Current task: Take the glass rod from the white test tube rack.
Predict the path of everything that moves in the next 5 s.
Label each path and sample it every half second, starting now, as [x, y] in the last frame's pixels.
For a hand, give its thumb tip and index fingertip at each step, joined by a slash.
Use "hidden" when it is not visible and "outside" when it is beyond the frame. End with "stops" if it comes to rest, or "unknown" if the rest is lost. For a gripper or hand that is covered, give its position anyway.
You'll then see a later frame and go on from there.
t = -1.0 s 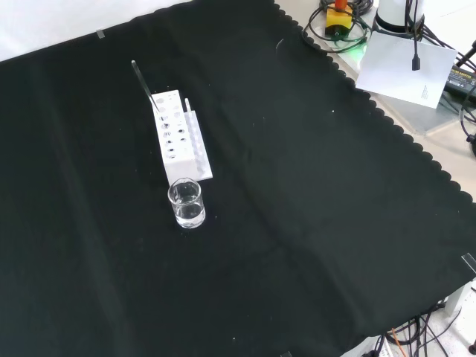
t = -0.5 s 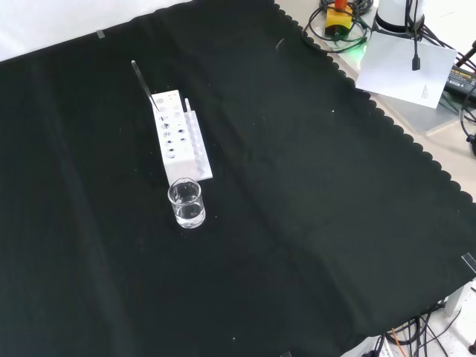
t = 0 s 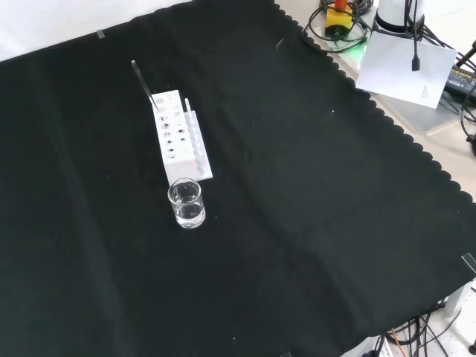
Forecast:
white robot hand: outside outside outside outside outside [165, 17]/[105, 5] [153, 38]/[100, 33] [152, 52]/[103, 51] [150, 64]/[110, 66] [149, 70]/[115, 73] [147, 71]/[119, 75]

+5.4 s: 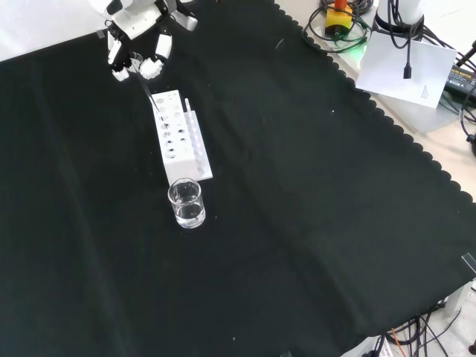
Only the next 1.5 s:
thin glass rod: [151, 96] [151, 94] [151, 86] [152, 77]
white robot hand: [146, 72]/[123, 77] [145, 67]/[128, 71] [148, 57]/[134, 60] [152, 45]/[138, 48]

